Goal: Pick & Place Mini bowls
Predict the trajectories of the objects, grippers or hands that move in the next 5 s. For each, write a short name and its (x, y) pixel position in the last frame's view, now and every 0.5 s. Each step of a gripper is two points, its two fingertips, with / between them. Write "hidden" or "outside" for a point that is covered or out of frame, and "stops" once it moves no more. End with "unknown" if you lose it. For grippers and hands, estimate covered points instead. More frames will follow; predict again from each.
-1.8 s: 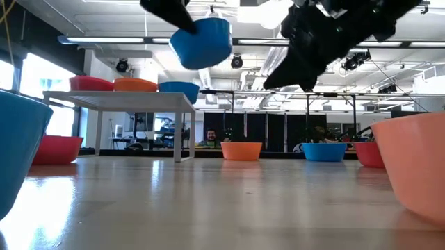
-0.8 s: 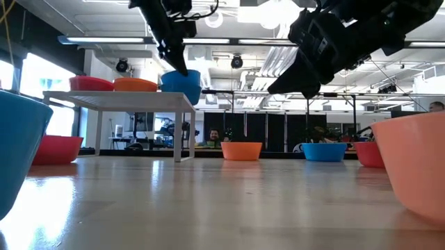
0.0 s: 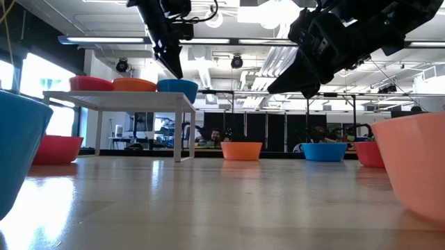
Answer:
robot's left gripper: (180, 78)/(181, 78) (183, 74)/(184, 74) (210, 50)/(210, 50) (212, 51)/(212, 51) (215, 44)/(215, 44) (202, 56)/(202, 56) (188, 54)/(188, 54) (185, 50)/(185, 50) stops
robot's right gripper: (268, 90)/(268, 90) (268, 90)/(268, 90) (267, 89)/(267, 89) (264, 82)/(264, 82) (264, 81)/(264, 81) (263, 82)/(263, 82) (264, 84)/(264, 84) (318, 107)/(323, 110) (368, 130)/(383, 131) (364, 145)/(374, 144) (347, 112)/(358, 118)

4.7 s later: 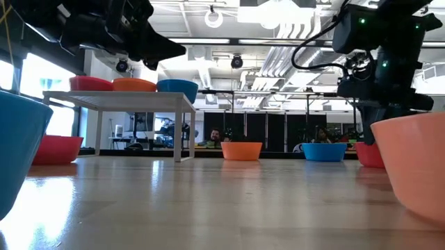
orange mini bowl: (437, 167) (437, 167) (437, 167) (437, 167) (432, 166) (405, 144) (305, 112) (208, 126) (179, 139) (172, 150) (172, 153)
robot's right gripper: (369, 146)/(381, 147) (340, 89)/(348, 99) (393, 70)/(384, 96) (424, 57)/(396, 94) (440, 158)/(402, 168) (379, 172)/(378, 172) (282, 112)/(282, 113) (218, 126)/(218, 127) (205, 140)/(206, 141) (194, 148)/(196, 149) (189, 129)/(196, 134)

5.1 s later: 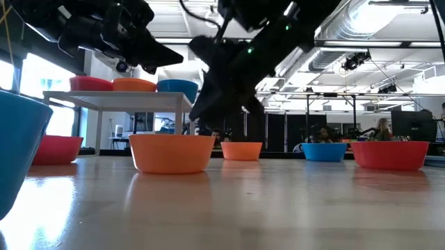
orange mini bowl: (172, 153) (172, 153) (172, 153) (172, 153) (172, 153) (172, 153) (172, 153) (179, 103) (191, 14) (163, 26) (136, 50)
robot's left gripper: (182, 58)/(182, 58) (182, 60)/(182, 60) (181, 61)/(181, 61) (179, 62)/(179, 62) (161, 86)/(160, 85) (154, 117)/(144, 114) (152, 154)/(145, 158) (172, 95)/(172, 95) outside (161, 18)/(161, 18) (140, 47)/(140, 47)
robot's right gripper: (190, 118)/(197, 123) (191, 102)/(191, 102) (197, 101)/(197, 101) (251, 98)/(251, 98) (279, 99)/(279, 99) (281, 98)/(281, 98) (281, 99)/(281, 99) (281, 102)/(281, 102) (282, 104)/(282, 104) (283, 107)/(283, 107) (283, 108)/(283, 108)

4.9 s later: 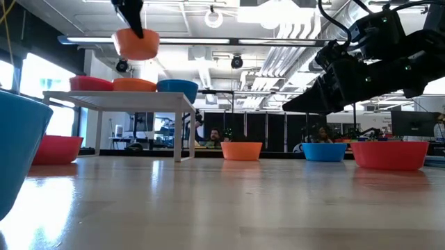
orange mini bowl: (136, 44) (135, 71) (135, 76) (134, 81) (134, 85) stops
red mini bowl: (51, 150) (51, 150) (51, 150) (51, 150) (51, 150) (51, 150) (51, 150) (52, 150) (56, 147) (75, 130) (138, 49)
robot's left gripper: (143, 39)/(143, 39) (142, 66)/(142, 66) (141, 74)/(141, 74) (140, 75)/(141, 74) (134, 57)/(136, 55) (117, 69)/(117, 69) (77, 89)/(78, 89) (56, 121)/(57, 121) (44, 142)/(44, 145) (64, 133)/(64, 133) (149, 22)/(149, 22)

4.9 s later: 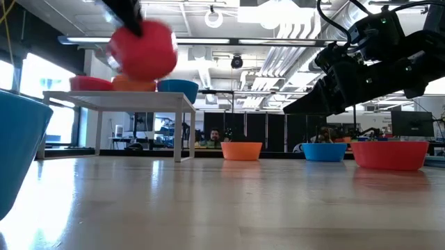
red mini bowl: (143, 51) (118, 41) (102, 50) (97, 65) (97, 67) (93, 75) (91, 79) (91, 82) stops
robot's left gripper: (140, 38)/(140, 38) (131, 20)/(131, 20) (113, 50)/(113, 50) (110, 63)/(110, 63) (111, 65)/(111, 65) (102, 74)/(102, 74) (102, 78)/(104, 78) (106, 66)/(110, 67) (125, 43)/(125, 43) (167, 47)/(167, 47) (171, 45)/(171, 45)
robot's right gripper: (284, 111)/(284, 111) (284, 111)/(284, 111) (284, 110)/(284, 111) (284, 110)/(284, 110) (284, 110)/(284, 110) (284, 110)/(284, 110) (284, 110)/(284, 110) (284, 110)/(284, 110) (284, 110)/(284, 110) (284, 111)/(284, 111) (286, 100)/(287, 101)

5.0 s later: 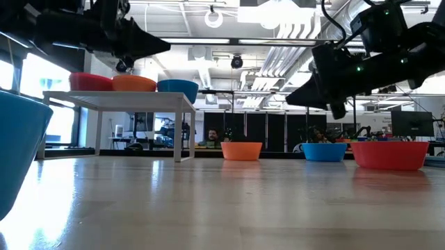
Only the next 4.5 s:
blue mini bowl: (324, 152) (324, 152) (324, 152) (315, 140) (307, 128) (282, 124) (233, 135) (198, 151) (193, 153) (193, 153)
robot's right gripper: (286, 100)/(287, 101) (319, 111)/(328, 117) (340, 127)/(351, 129) (339, 146)/(351, 148) (335, 146)/(336, 146) (299, 115)/(300, 115) (244, 139)/(245, 139) (212, 148)/(213, 148) (203, 97)/(208, 100) (256, 97)/(256, 97)

